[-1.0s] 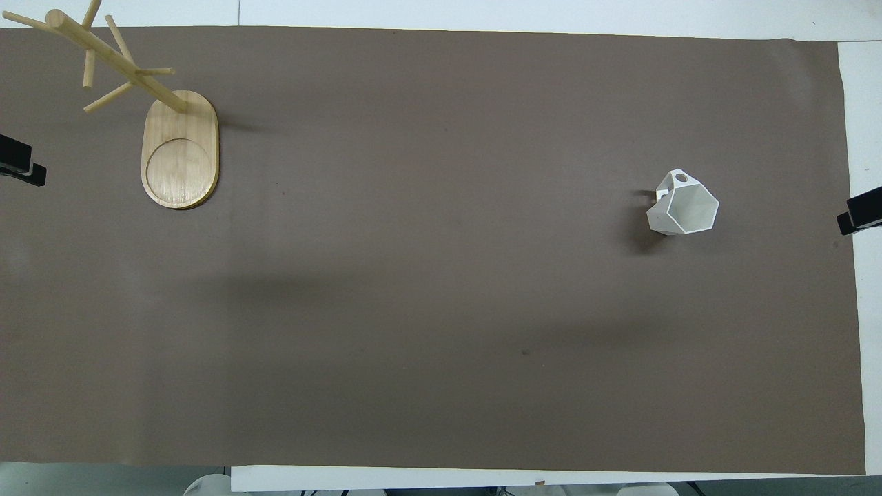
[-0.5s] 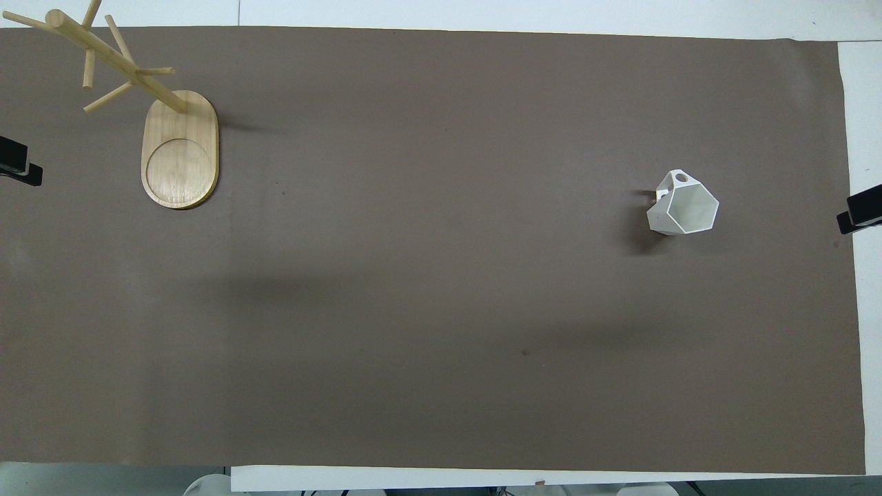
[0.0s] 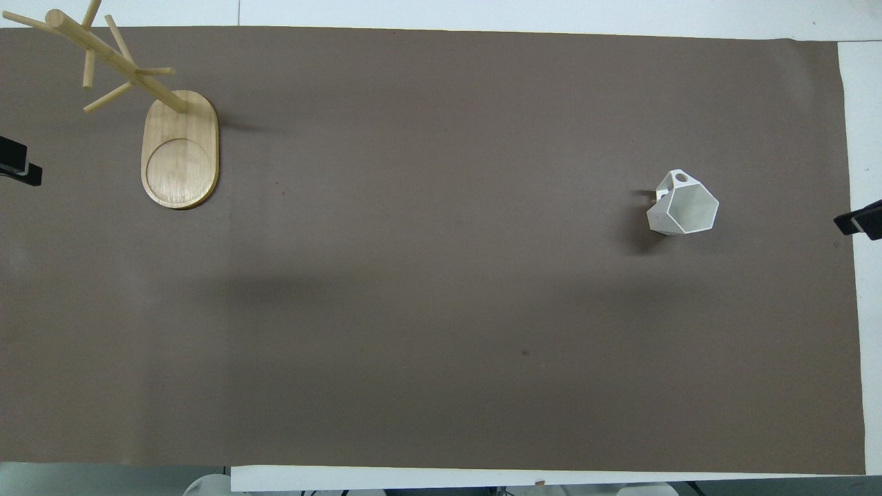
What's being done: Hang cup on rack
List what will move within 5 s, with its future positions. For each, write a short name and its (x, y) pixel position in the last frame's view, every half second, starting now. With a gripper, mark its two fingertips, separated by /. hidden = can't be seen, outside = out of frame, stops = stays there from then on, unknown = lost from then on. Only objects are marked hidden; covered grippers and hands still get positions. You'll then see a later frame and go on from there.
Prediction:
white faceted cup: (684, 205) (684, 205) (684, 205) (680, 204) (673, 203) (670, 207) (634, 192) (516, 149) (384, 151) (392, 150) (395, 150)
robot's left gripper: (29, 176)/outside (29, 176)/outside (29, 176)/outside (29, 176)/outside (29, 176)/outside (29, 176)/outside (29, 176)/outside (94, 164)/(20, 178) (317, 174)/(254, 198) (357, 158)/(296, 180) (378, 154)/(321, 176)
robot's right gripper: outside/(844, 223) (810, 159)/(808, 206) (725, 182)/(733, 229) (696, 179)/(703, 227) (666, 182)/(674, 230) (654, 196)/(663, 243) (622, 187)/(629, 226) (471, 131)/(470, 173) (382, 145)/(373, 190) (389, 143)/(380, 187) (389, 144)/(380, 187)

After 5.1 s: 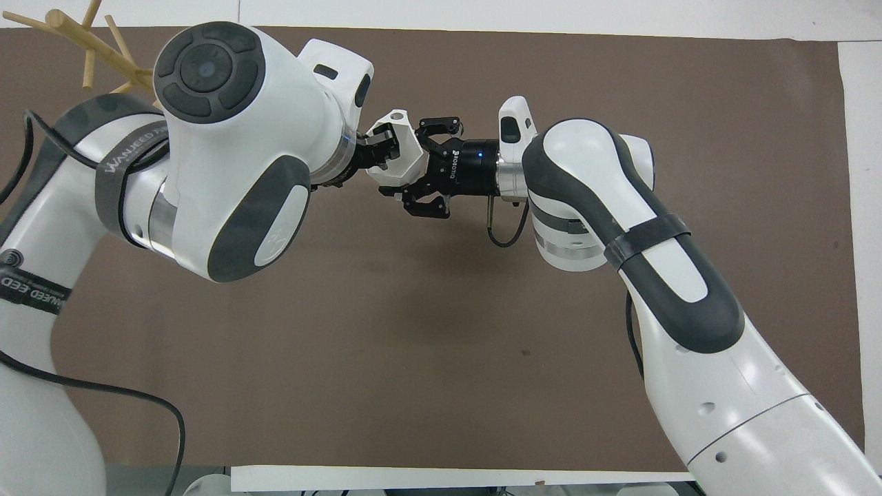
white faceted cup: (395, 150) (395, 150) (393, 152) (377, 147) (304, 117) (239, 91) (221, 85) (207, 85) (191, 92) (179, 98) (173, 97)
robot's left gripper: (380, 158)/(332, 178) (366, 166)/(363, 168) (367, 166)/(364, 167) (362, 165)/(359, 166) (274, 131)/(271, 133) (204, 117)/(202, 118) (201, 109)/(200, 111) (186, 110)/(184, 112) (176, 122)/(175, 124) (163, 125)/(151, 149) (155, 151)/(124, 192)
robot's right gripper: (389, 144)/(380, 187) (390, 144)/(380, 187) (396, 138)/(385, 191) (496, 151)/(492, 208) (699, 171)/(700, 226) (820, 156)/(803, 214) outside/(850, 238) outside/(820, 230) outside/(811, 230) outside/(816, 224) outside/(816, 224)

